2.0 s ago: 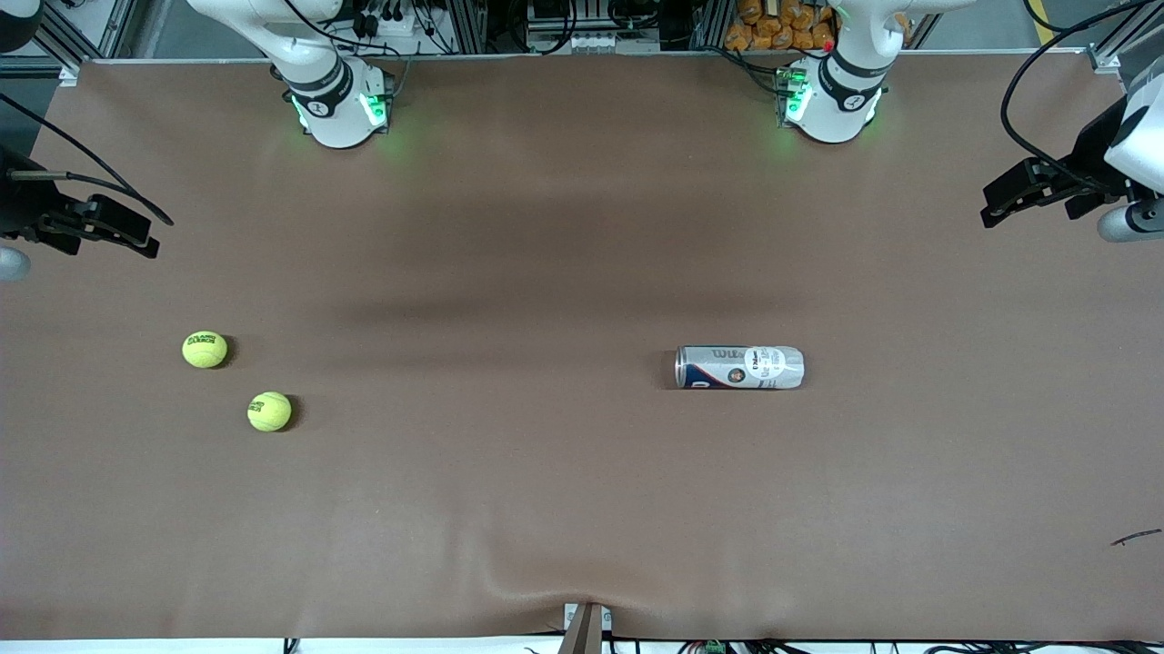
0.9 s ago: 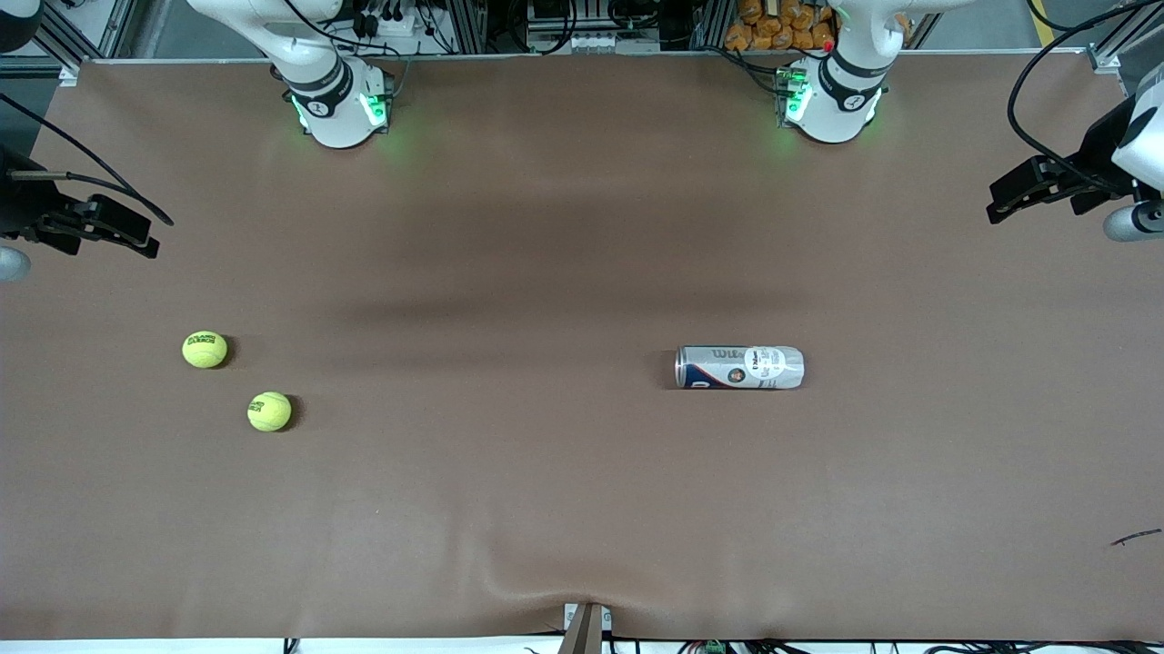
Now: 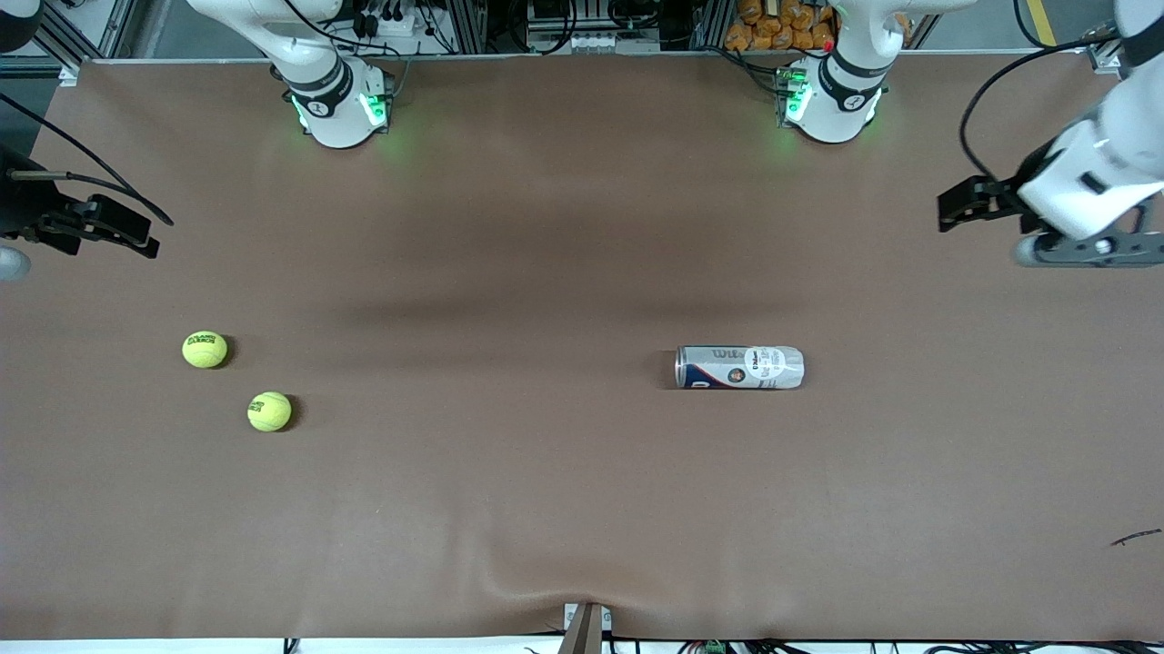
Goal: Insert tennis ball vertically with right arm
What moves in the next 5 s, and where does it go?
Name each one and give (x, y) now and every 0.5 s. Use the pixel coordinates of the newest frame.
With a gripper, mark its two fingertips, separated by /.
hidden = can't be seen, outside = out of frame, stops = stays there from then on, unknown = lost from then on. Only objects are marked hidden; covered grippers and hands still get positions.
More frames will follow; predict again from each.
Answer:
robot's left gripper: (945, 226)/(1020, 226) (878, 233)/(951, 240) (828, 250)/(894, 264) (803, 274)/(859, 294) (782, 302)/(825, 337) (769, 313)/(796, 358) (771, 327)/(783, 375) (755, 330)/(761, 379) (756, 335)/(757, 382) (749, 335)/(748, 382) (742, 338)/(744, 384)
robot's right gripper: (81, 248)/(153, 250) (81, 248)/(153, 250) (81, 248)/(153, 250) (81, 248)/(153, 250) (81, 248)/(153, 251) (83, 249)/(155, 250) (109, 271)/(177, 272) (135, 281)/(199, 283) (151, 298)/(210, 302) (170, 305)/(226, 310) (169, 304)/(225, 309)

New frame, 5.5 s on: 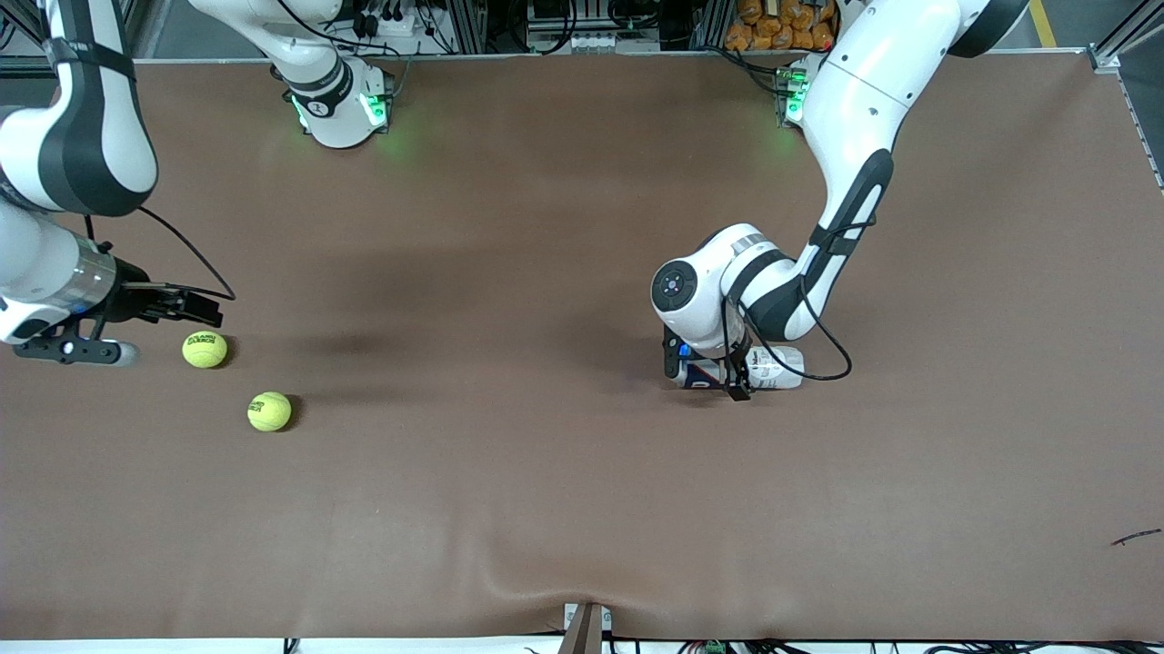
tennis ball can: (738, 367) (738, 367) (738, 367) (738, 367) (740, 370) (735, 377) (692, 385) (641, 399) (589, 407) (546, 399) (535, 393)
robot's left gripper: (746, 343)/(750, 389) (746, 344)/(750, 389) (747, 345)/(750, 390) (748, 350)/(751, 388) (751, 355)/(753, 389) (745, 361)/(747, 393) (704, 372)/(713, 405) (644, 388)/(661, 421) (592, 408)/(614, 440) (531, 400)/(555, 429) (514, 393)/(538, 422)
robot's right gripper: (159, 316)/(216, 320) (157, 318)/(216, 321) (158, 318)/(217, 321) (160, 318)/(218, 321) (161, 318)/(219, 321) (162, 317)/(220, 320) (158, 316)/(216, 320) (149, 336)/(204, 341) (158, 341)/(209, 346) (177, 335)/(225, 340) (183, 343)/(226, 347)

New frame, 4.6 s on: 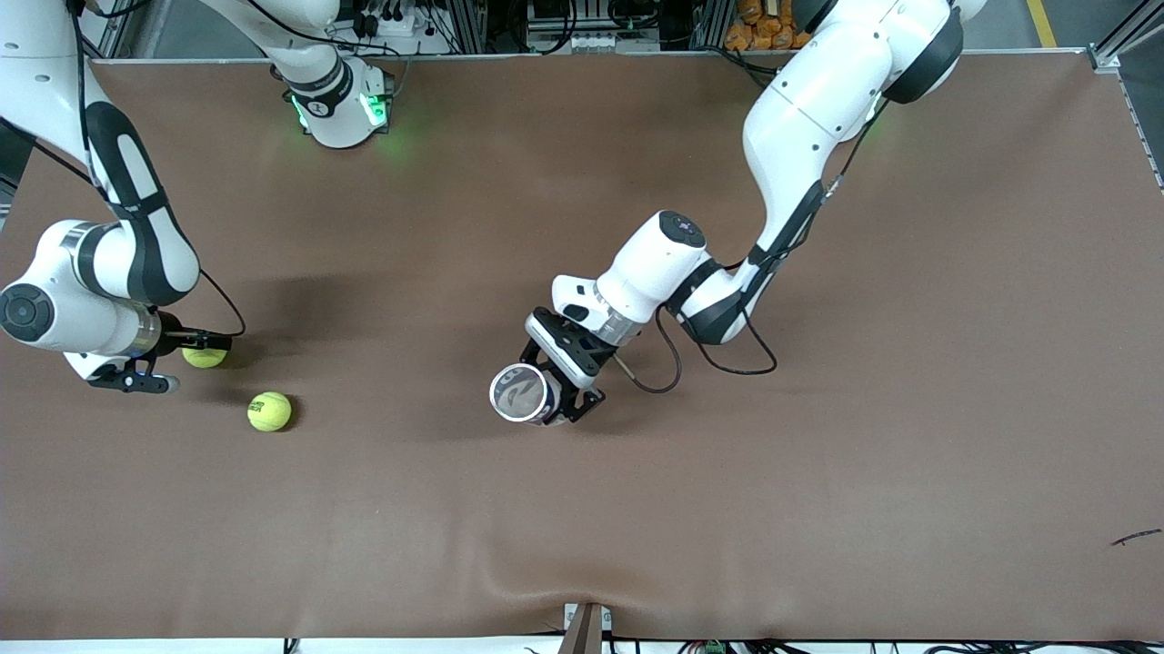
yellow tennis ball: (206, 349) (202, 349) (189, 351) (185, 347) (237, 339) (320, 343) (400, 351) (468, 362) (522, 371) stops
robot's right gripper: (178, 338)/(225, 343) (189, 344)/(224, 347) (178, 361)/(212, 362) (170, 344)/(207, 344) (207, 334)/(245, 335) (305, 333)/(339, 341) (418, 352)/(447, 374) (486, 381)/(510, 407) (512, 355)/(538, 381) (510, 351)/(538, 378) (498, 350)/(535, 387)

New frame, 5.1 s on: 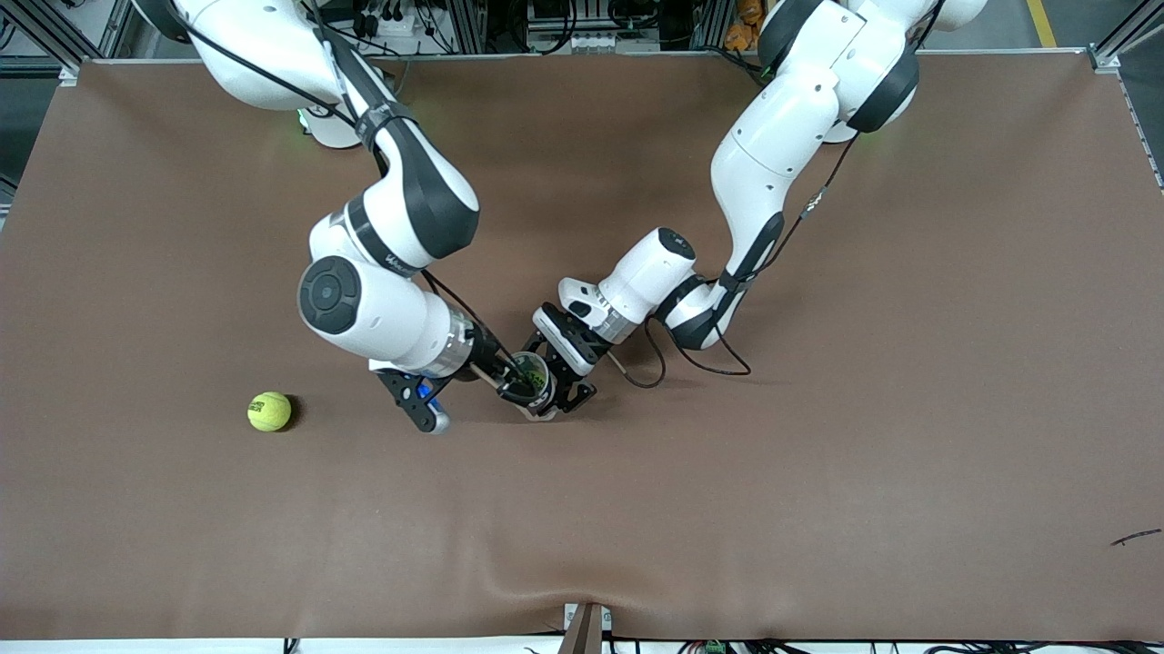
yellow tennis ball: (527, 378) (527, 387) (533, 392) (533, 392) (533, 392) (533, 392) (535, 394) stops
yellow tennis ball: (269, 411) (269, 411) (269, 411) (269, 411) (269, 410) (275, 407) (355, 393) (435, 378) (510, 366) (521, 371) (532, 378)
robot's right gripper: (495, 352)/(532, 390) (386, 371)/(426, 407) (259, 392)/(307, 410) (225, 406)/(273, 414) (248, 408)/(292, 415) (258, 404)/(290, 410) (309, 382)/(342, 395) (418, 355)/(445, 379) (506, 354)/(529, 385) (519, 361)/(540, 391) (512, 354)/(542, 398)

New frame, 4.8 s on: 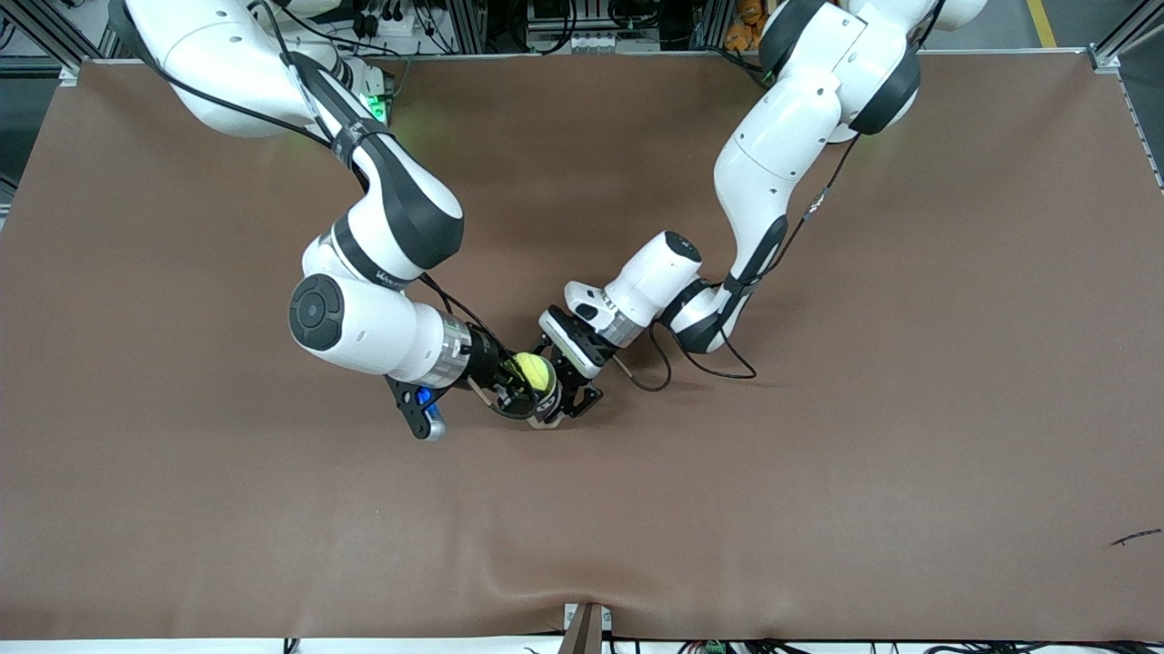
robot's left gripper: (519, 390)/(545, 422) (520, 390)/(546, 423) (519, 387)/(549, 423) (519, 385)/(551, 424) (523, 382)/(554, 421) (533, 379)/(563, 417) (556, 382)/(588, 418) (584, 380)/(617, 415) (628, 408)/(667, 440) (674, 432)/(719, 460) (715, 449)/(763, 474)
robot's right gripper: (516, 360)/(540, 395) (510, 357)/(540, 400) (436, 366)/(476, 401) (320, 357)/(372, 375) (199, 336)/(259, 338) (102, 290)/(170, 287) (75, 223)/(150, 217) (95, 210)/(166, 208) (77, 218)/(150, 221) (76, 224)/(149, 227) (73, 226)/(145, 230)

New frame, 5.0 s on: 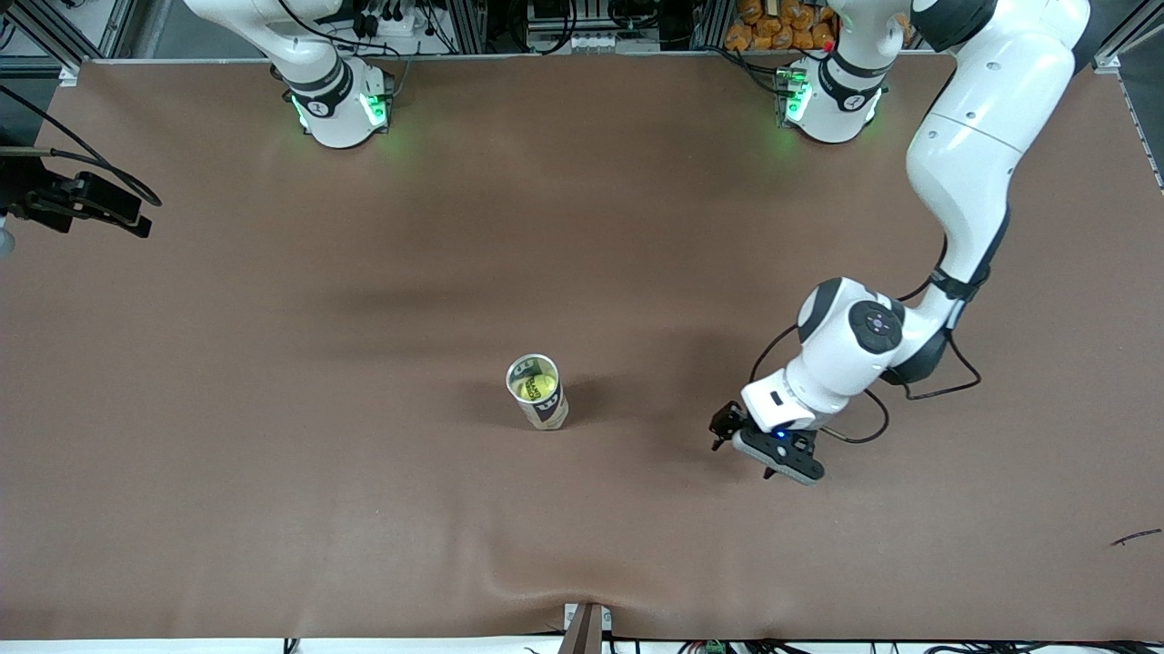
robot's left gripper: (715, 449)/(763, 474) (738, 454)/(788, 476) (759, 446)/(814, 467) (818, 420)/(882, 439) (881, 362)/(955, 370) (912, 316)/(987, 317) (989, 306)/(1065, 297) (998, 293)/(1076, 284) (993, 255)/(1074, 245) (1003, 215)/(1084, 205) (1006, 198)/(1087, 193)

